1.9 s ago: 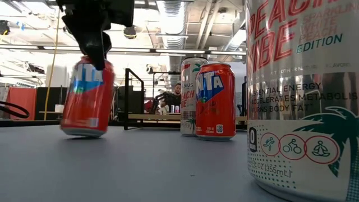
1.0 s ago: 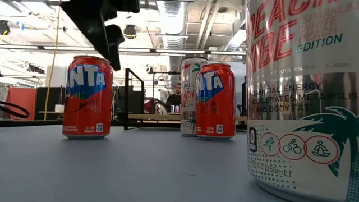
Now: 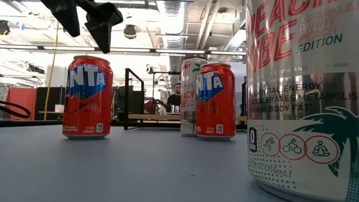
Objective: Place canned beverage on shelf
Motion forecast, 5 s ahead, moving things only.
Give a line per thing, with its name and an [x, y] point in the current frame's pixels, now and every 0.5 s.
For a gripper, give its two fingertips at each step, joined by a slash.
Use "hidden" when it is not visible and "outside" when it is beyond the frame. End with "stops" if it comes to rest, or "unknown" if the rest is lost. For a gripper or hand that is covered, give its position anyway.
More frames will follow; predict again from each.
orange Fanta can: [87, 97] [87, 97] [87, 97] [87, 97] [87, 97] [88, 97] [90, 97] [97, 95] [127, 82] [157, 69] [182, 65]
robot's left gripper: [107, 53]/[79, 39] [109, 53]/[83, 41] [110, 55]/[84, 42] [105, 66]/[77, 54] [103, 86]/[76, 78] [104, 88]/[78, 79] [103, 96]/[76, 89] [106, 95]/[88, 91] [137, 51]/[128, 43] [162, 35]/[162, 26] [185, 62]/[188, 58]
robot's right gripper: [262, 16]/[244, 35] [262, 16]/[244, 35] [262, 16]/[244, 35] [262, 16]/[244, 35] [262, 16]/[244, 35] [262, 16]/[244, 35] [262, 16]/[244, 35] [262, 16]/[244, 35] [262, 16]/[244, 35] [258, 22]/[240, 35] [233, 45]/[226, 45]

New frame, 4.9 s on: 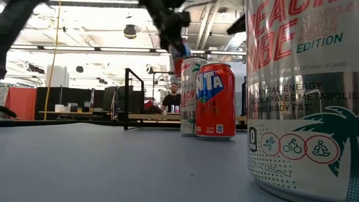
orange Fanta can: [181, 59] [185, 83] [187, 86] [186, 89] [185, 95] stops
robot's left gripper: [182, 59]/[184, 54] [183, 82]/[185, 79] [186, 85]/[187, 81] [184, 90]/[185, 86] [184, 93]/[185, 89] [183, 94]/[184, 90] [182, 86]/[183, 83] [173, 64]/[174, 60] [157, 60]/[158, 53] [143, 52]/[144, 49] [125, 57]/[128, 57]
robot's right gripper: [234, 38]/[225, 39] [231, 55]/[229, 56] [223, 70]/[224, 68] [218, 77]/[218, 75] [217, 74]/[217, 72] [217, 74]/[217, 72] [216, 73]/[217, 71] [215, 70]/[216, 68] [212, 58]/[213, 58] [198, 56]/[200, 57] [178, 68]/[183, 71]

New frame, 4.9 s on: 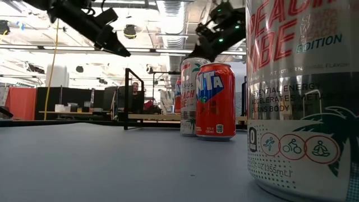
robot's right gripper: [181, 66]/[185, 68] [174, 71]/[178, 74] [165, 62]/[170, 66] [162, 62]/[165, 64] [167, 72]/[167, 72] [167, 85]/[167, 85] [176, 89]/[176, 89] [178, 87]/[178, 87] [182, 88]/[182, 88] [184, 90]/[184, 90] [185, 92]/[185, 92]

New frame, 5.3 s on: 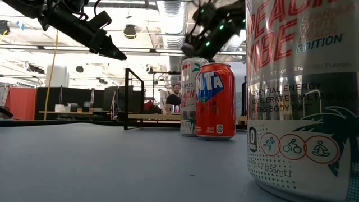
robot's left gripper: [123, 58]/[126, 59] [131, 51]/[126, 47] [133, 42]/[121, 36] [135, 21]/[119, 7] [134, 19]/[115, 0] [115, 23]/[85, 7] [108, 24]/[85, 7] [106, 41]/[86, 23] [105, 44]/[83, 26] stops
robot's right gripper: [183, 78]/[183, 78] [199, 47]/[199, 47] [226, 44]/[226, 44] [236, 33]/[236, 33] outside outside outside [178, 17]/[181, 28] [182, 39]/[189, 48] [179, 37]/[184, 46] [180, 31]/[183, 43]

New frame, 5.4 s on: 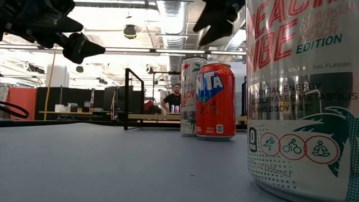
white Celsius Peach Vibe can: [194, 97] [194, 97] [194, 97] [194, 97] [189, 87] [183, 78] [178, 71] [173, 70] [167, 70] [164, 77] [160, 85]
robot's left gripper: [103, 49]/[82, 31] [100, 52]/[75, 34] [100, 51]/[74, 35] [100, 52]/[74, 34] [99, 51]/[71, 33] [99, 52]/[71, 34] [99, 52]/[71, 34] [98, 54]/[71, 36] [102, 58]/[83, 41] stops
robot's right gripper: [192, 35]/[198, 48] [185, 33]/[197, 44] [182, 47]/[196, 57] [179, 64]/[194, 70] [178, 73]/[192, 78] [179, 68]/[188, 72] [164, 41]/[169, 47] [168, 37]/[168, 41] [165, 51]/[163, 54] [160, 54]/[159, 58] [156, 65]/[155, 68]

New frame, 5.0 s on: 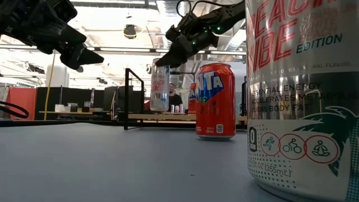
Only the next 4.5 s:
robot's left gripper: [103, 58]/[85, 42] [102, 58]/[85, 42] [102, 58]/[84, 41] [102, 58]/[84, 41] [102, 58]/[83, 41] [100, 60]/[80, 44] [100, 60]/[79, 45] [100, 59]/[77, 43] stops
robot's right gripper: [156, 65]/[155, 68] [158, 71]/[157, 74] [158, 71]/[158, 75] [157, 71]/[158, 74] [153, 52]/[157, 58] [151, 54]/[158, 57] [158, 60]/[164, 64] [160, 51]/[168, 55] [159, 53]/[166, 58] [157, 63]/[164, 67]

